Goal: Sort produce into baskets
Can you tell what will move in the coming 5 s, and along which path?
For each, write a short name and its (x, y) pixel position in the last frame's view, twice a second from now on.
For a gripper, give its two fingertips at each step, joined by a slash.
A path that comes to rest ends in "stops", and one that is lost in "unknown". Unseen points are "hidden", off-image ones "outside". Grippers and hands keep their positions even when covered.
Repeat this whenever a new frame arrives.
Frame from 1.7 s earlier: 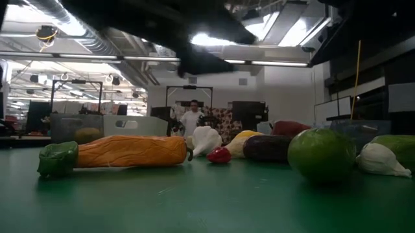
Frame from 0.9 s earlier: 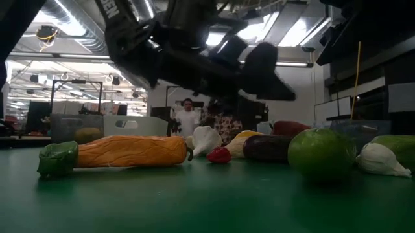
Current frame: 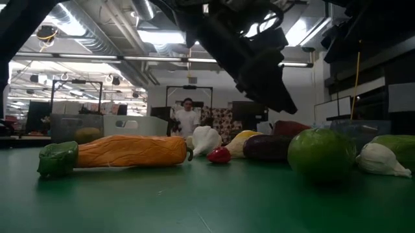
dark purple eggplant: (272, 148) (272, 148) (268, 147) (256, 145) (257, 148) (261, 150) stops
reddish sweet potato: (293, 135) (293, 135) (294, 135) (301, 134) (311, 134) (313, 137) (313, 137) (313, 137) (313, 137) (311, 138) (315, 97)
robot's left gripper: (283, 112)/(295, 113) (294, 114)/(305, 115) (292, 139)/(305, 142) (284, 149)/(292, 150) (294, 137)/(304, 137) (290, 142)/(305, 136) (296, 94)/(315, 83) (308, 107)/(332, 104) (314, 126)/(341, 130) (307, 143)/(334, 146) (312, 135)/(334, 132)
robot's right gripper: (348, 50)/(328, 68) (348, 50)/(328, 68) (350, 49)/(330, 67) (349, 48)/(330, 67) (347, 48)/(329, 67) (350, 47)/(331, 67) (351, 5)/(330, 30) outside/(339, 16) (363, 0)/(343, 25) stops

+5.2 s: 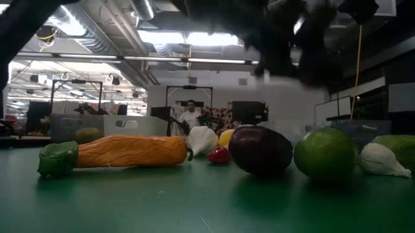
robot's left gripper: (316, 79)/(339, 70) outside outside outside outside outside outside outside outside stops
robot's right gripper: outside/(342, 15) outside outside outside outside outside outside outside outside outside outside

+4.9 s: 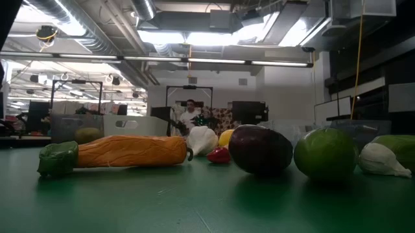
robot's left gripper: outside outside outside (286, 3)/outside (257, 42)/(282, 26) (255, 41)/(281, 22) (256, 39)/(282, 20) (276, 49)/(305, 30) (337, 50)/(380, 23) (378, 117)/outside (378, 140)/outside

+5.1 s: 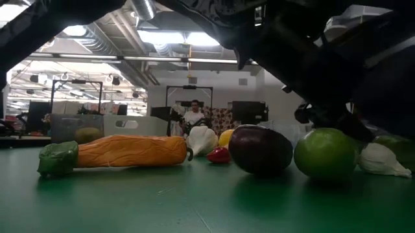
glossy green cucumber: (326, 155) (315, 154) (313, 155) (313, 155) (317, 155) (342, 156) (362, 157) stops
light green ridged gourd: (399, 152) (397, 154) (395, 152) (395, 152) (393, 147) (385, 119) (378, 97) hidden hidden hidden hidden
white garlic bulb with long stem: (381, 160) (373, 159) (370, 159) (370, 159) (370, 159) hidden hidden hidden hidden hidden hidden
robot's left gripper: (378, 144)/outside (377, 161)/outside (387, 72)/outside (406, 118)/outside (394, 153)/outside (402, 157)/outside (378, 79)/(401, 72) outside outside outside outside

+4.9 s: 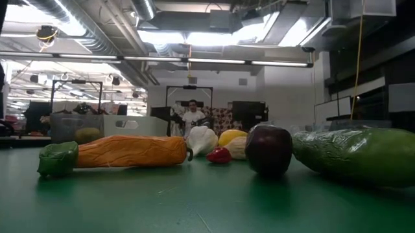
robot's left gripper: outside outside outside outside outside (192, 4)/outside outside outside (204, 9)/outside (191, 51)/(197, 36) (190, 57)/(196, 41)
robot's right gripper: outside outside outside outside/(261, 3) (237, 7)/(238, 17) outside/(207, 11) outside outside outside (251, 53)/(255, 54) (275, 105)/(281, 107)

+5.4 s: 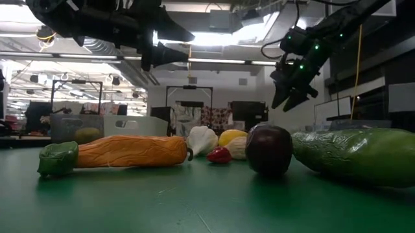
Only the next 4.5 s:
dark purple eggplant: (268, 150) (268, 150) (268, 150) (268, 150) (269, 151) (255, 151) stops
glossy green cucumber: (362, 157) (362, 157) (362, 157) (362, 157) (362, 157) (364, 156) (359, 89) hidden hidden hidden
robot's left gripper: (190, 58)/(196, 41) (193, 53)/(196, 35) (282, 14)/outside (360, 44)/(331, 40) (373, 126)/(332, 143) (376, 149)/(343, 173) (366, 140)/(353, 156) outside outside outside
robot's right gripper: (273, 112)/(284, 115) (278, 16)/(271, 36) outside outside/(302, 11) outside/(307, 15) outside/(308, 16) outside/(308, 16) outside outside outside

